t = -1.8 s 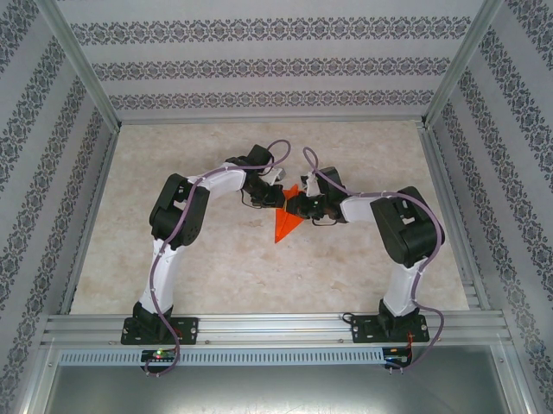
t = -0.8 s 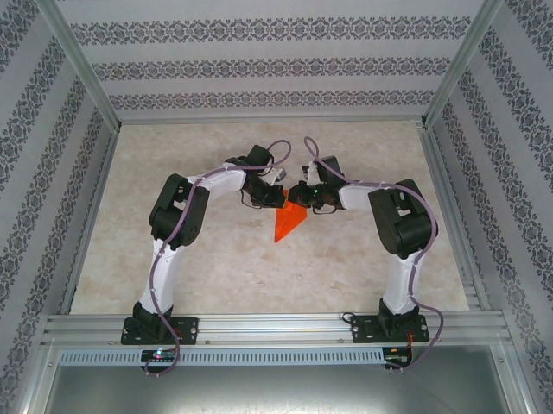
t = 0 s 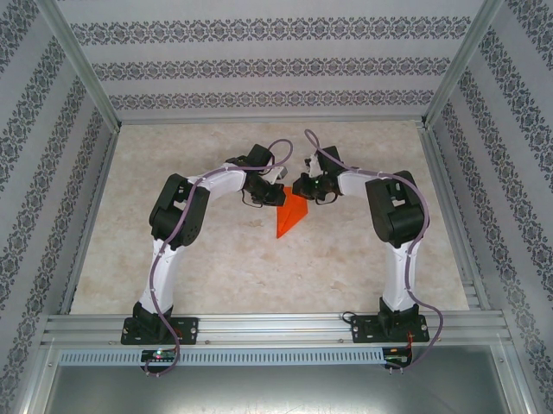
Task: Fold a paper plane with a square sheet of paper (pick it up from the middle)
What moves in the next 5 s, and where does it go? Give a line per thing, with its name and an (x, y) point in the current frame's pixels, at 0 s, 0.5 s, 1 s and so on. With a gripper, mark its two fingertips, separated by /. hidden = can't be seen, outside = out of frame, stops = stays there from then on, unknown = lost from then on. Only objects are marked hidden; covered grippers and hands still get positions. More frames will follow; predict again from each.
robot's left gripper: (281, 205)/(282, 205) (281, 204)/(282, 204) (282, 204)/(283, 204) (282, 204)/(283, 205) (281, 205)/(283, 205) (278, 205)/(282, 205) (285, 220)/(289, 220) (281, 226)/(284, 227) (280, 229)/(283, 230) (278, 237)/(281, 238) (278, 242)/(280, 243)
robot's right gripper: (294, 192)/(295, 192) (301, 178)/(302, 179) (309, 182)/(310, 182) (292, 200)/(293, 201) (290, 203)/(291, 203) (289, 204)/(289, 204) (288, 205)/(288, 205) (288, 205)/(288, 205) (288, 206)/(288, 206) (288, 208)/(288, 208) (289, 210)/(289, 210)

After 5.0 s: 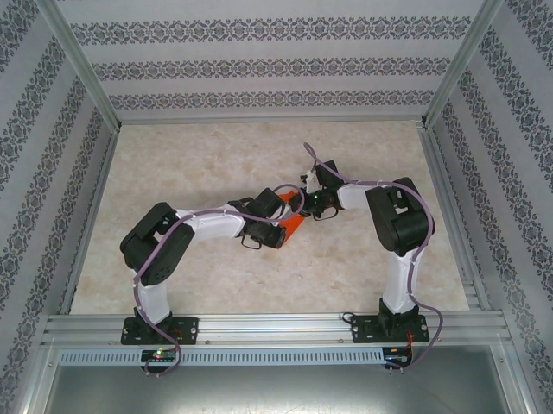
robot's left gripper: (278, 242)/(280, 243) (276, 248)/(278, 250) (269, 256)/(272, 257) (287, 228)/(289, 229) (283, 236)/(284, 237) (280, 240)/(281, 241) (278, 243)/(279, 243) (275, 246)/(276, 246) (272, 251)/(274, 251) stops
robot's right gripper: (289, 210)/(289, 210) (289, 211)/(289, 211) (291, 209)/(291, 209) (290, 209)/(291, 209) (291, 209)/(291, 209) (290, 209)/(291, 210) (280, 218)/(280, 218) (279, 222)/(279, 222) (280, 221)/(280, 222) (290, 205)/(291, 205) (302, 193)/(304, 194)

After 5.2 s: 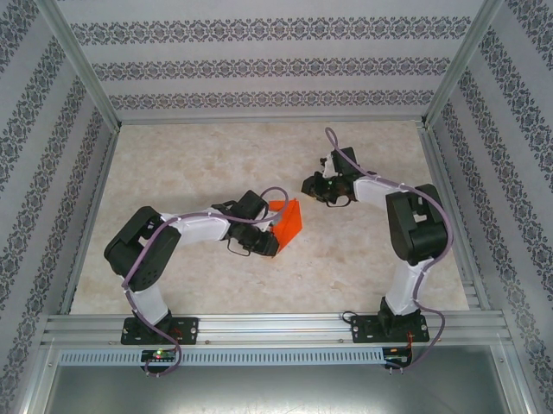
orange folded paper: (283, 223) (283, 223) (284, 223) (284, 223) (285, 219) (287, 211) (290, 204) (292, 196) (292, 190) (291, 185) (291, 184)
robot's left gripper: (272, 251)/(277, 253) (268, 221)/(278, 224) (272, 219)/(282, 220) (281, 220)/(285, 220) (283, 217)/(284, 217) (287, 203)/(287, 203) (290, 192)/(290, 192) (288, 189)/(289, 189) (281, 186)/(288, 185) (269, 196)/(280, 192) (277, 192)/(286, 186)
robot's right gripper: (302, 191)/(305, 193) (303, 201)/(309, 204) (303, 206)/(310, 210) (302, 207)/(309, 210) (300, 204)/(306, 208) (295, 191)/(300, 196) (293, 185)/(298, 190) (293, 182)/(295, 185) (294, 183)/(294, 183) (293, 176)/(293, 176) (293, 174)/(293, 174)

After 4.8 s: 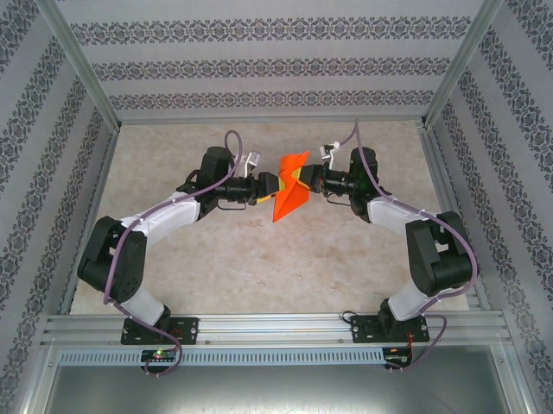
orange folded paper: (291, 185) (291, 183) (290, 183) (289, 184) (281, 198) (271, 214) (266, 224) stops
robot's left gripper: (275, 193)/(284, 188) (280, 197)/(287, 191) (284, 192)/(286, 190) (284, 192)/(284, 192) (256, 190)/(257, 190) (247, 205)/(248, 206) (264, 225)/(270, 232) (277, 232)/(289, 245) (244, 212)/(258, 217) (226, 220)/(235, 219) (230, 221)/(240, 219)
robot's right gripper: (293, 175)/(293, 175) (291, 175)/(291, 175) (291, 174)/(291, 174) (291, 174)/(293, 177) (301, 173)/(306, 179) (308, 175)/(314, 181) (316, 172)/(322, 178) (315, 174)/(322, 181) (296, 190)/(301, 195) (256, 221)/(259, 222) (263, 235)/(264, 236)

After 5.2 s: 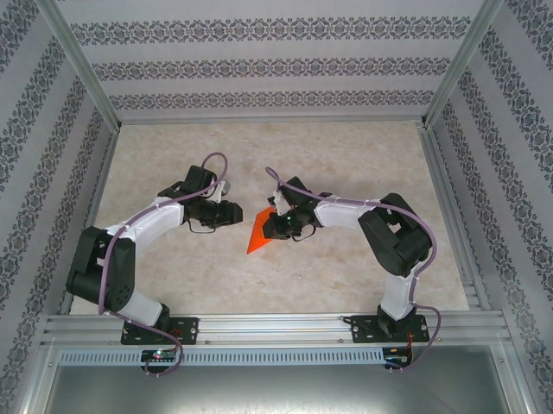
orange folded paper: (266, 227) (269, 229) (269, 229) (271, 228) (271, 228) (272, 227) (272, 227) (275, 227) (278, 226) (281, 225) (284, 226)
robot's left gripper: (232, 221)/(242, 219) (242, 226)/(252, 224) (254, 228)/(262, 226) (259, 227)/(267, 225) (259, 223)/(266, 222) (260, 224)/(267, 223) (264, 224)/(268, 224) (266, 225)/(268, 225) (269, 228)/(270, 228) (275, 225)/(276, 225) (277, 224)/(278, 224)
robot's right gripper: (264, 237)/(266, 237) (269, 240)/(270, 240) (270, 240)/(270, 240) (273, 239)/(273, 239) (273, 239)/(273, 239) (274, 239)/(274, 239) (274, 238)/(275, 238) (276, 239)/(277, 239) (277, 239)/(277, 239) (279, 239)/(279, 239) (283, 236)/(284, 236)

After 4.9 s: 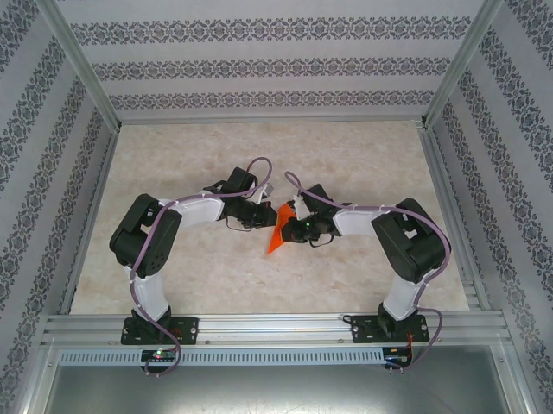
robot's left gripper: (277, 224)/(278, 224) (275, 224)/(276, 224) (274, 228)/(275, 228) (278, 234)/(279, 234) (281, 229)/(282, 229) (280, 226)/(282, 226) (282, 231)/(284, 231) (287, 232)/(288, 232) stops
robot's right gripper: (282, 238)/(283, 238) (286, 237)/(287, 237) (287, 239)/(288, 239) (287, 238)/(288, 239) (289, 237)/(289, 237) (290, 237)/(290, 237) (291, 237)/(291, 237) stops

